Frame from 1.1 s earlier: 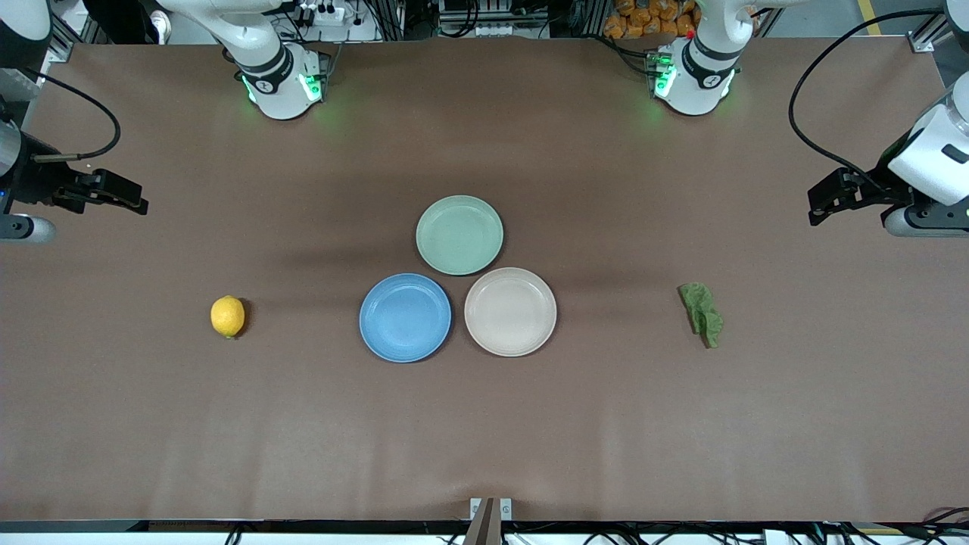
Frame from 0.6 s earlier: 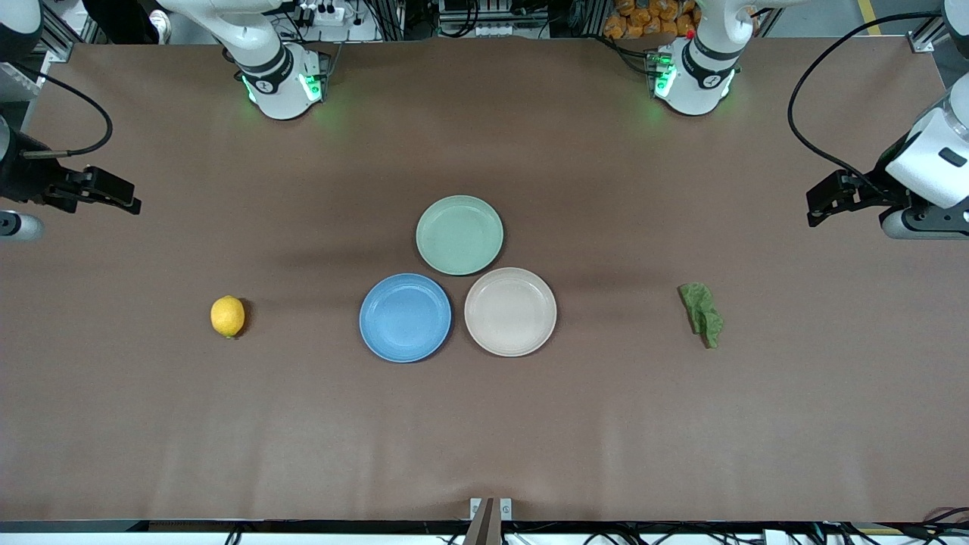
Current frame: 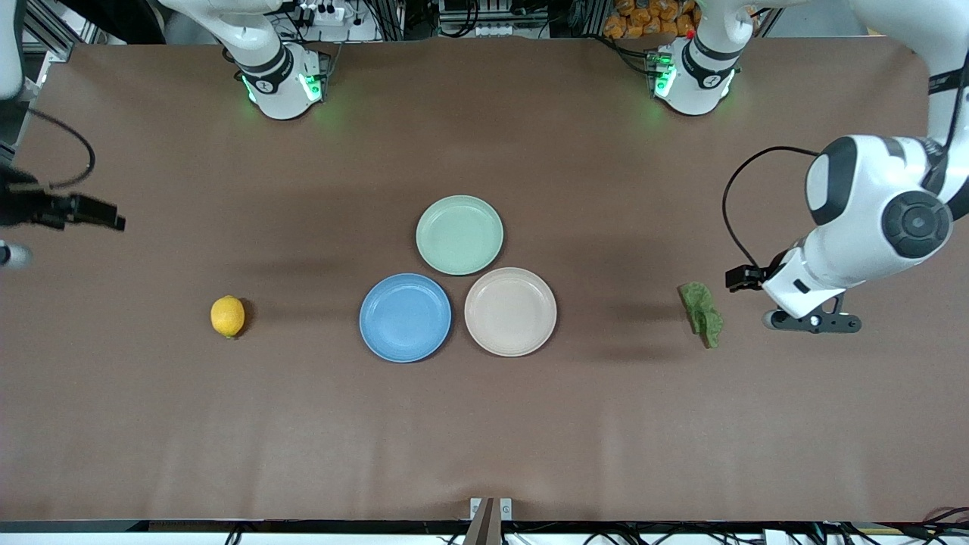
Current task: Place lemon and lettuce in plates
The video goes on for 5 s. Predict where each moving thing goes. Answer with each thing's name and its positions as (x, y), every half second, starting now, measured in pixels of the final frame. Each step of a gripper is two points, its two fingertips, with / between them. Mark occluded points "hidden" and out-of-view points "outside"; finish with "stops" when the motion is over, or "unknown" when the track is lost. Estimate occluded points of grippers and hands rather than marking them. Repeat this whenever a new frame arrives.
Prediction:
yellow lemon: (227, 316) (227, 316) (227, 316) (227, 316) (230, 315) (260, 313) (315, 313) (384, 311) (395, 309) (394, 327) (394, 330)
green lettuce leaf: (701, 313) (701, 313) (701, 313) (701, 313) (698, 317) (652, 319) (569, 304) (528, 297) stops
robot's left gripper: (733, 288)/(782, 291) (702, 304)/(746, 305) (683, 313)/(723, 314) (684, 316)/(707, 317) (690, 323)/(692, 323) (655, 327)/(657, 327) (554, 300)/(556, 299) (516, 294)/(522, 292) (518, 309)/(555, 300) (582, 279)/(635, 274) (672, 238)/(733, 235)
robot's right gripper: (67, 226)/(122, 226) (119, 305)/(163, 309) (178, 326)/(215, 330) (205, 323)/(239, 327) (217, 321)/(249, 326) (232, 321)/(255, 324) (303, 320)/(326, 329) (378, 317)/(400, 327) (383, 313)/(405, 324) (362, 320)/(397, 334) (256, 329)/(300, 338)

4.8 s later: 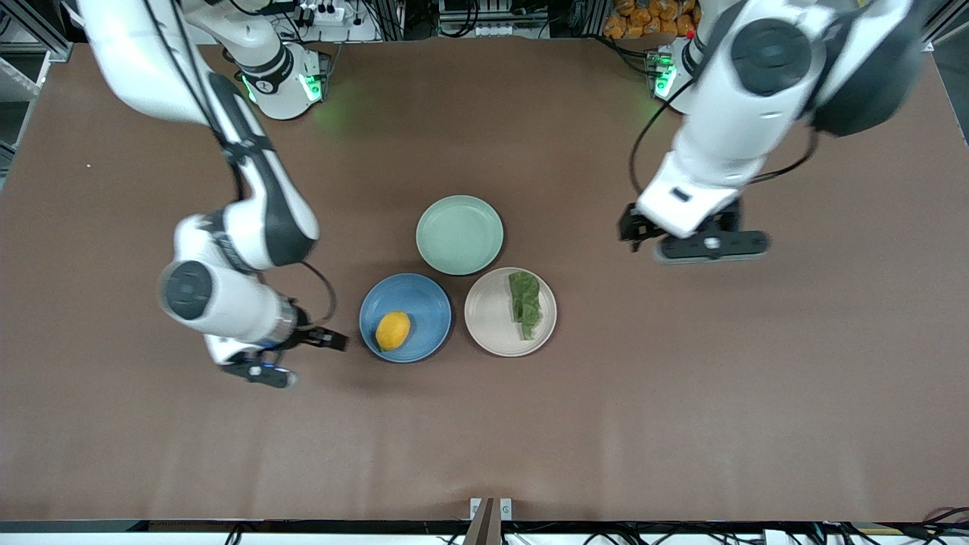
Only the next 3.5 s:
robot's left gripper: (637, 247)/(695, 243) (726, 219)/(789, 212) (769, 211)/(832, 200) (783, 214)/(847, 204) (780, 213)/(844, 204) (768, 209)/(834, 205) (779, 208)/(845, 209) (787, 209)/(852, 209)
robot's right gripper: (298, 334)/(339, 344) (166, 294)/(216, 299) (91, 208)/(152, 211) (80, 193)/(143, 197) (69, 198)/(134, 198) (76, 197)/(142, 194) (77, 190)/(143, 188) (78, 189)/(144, 187)

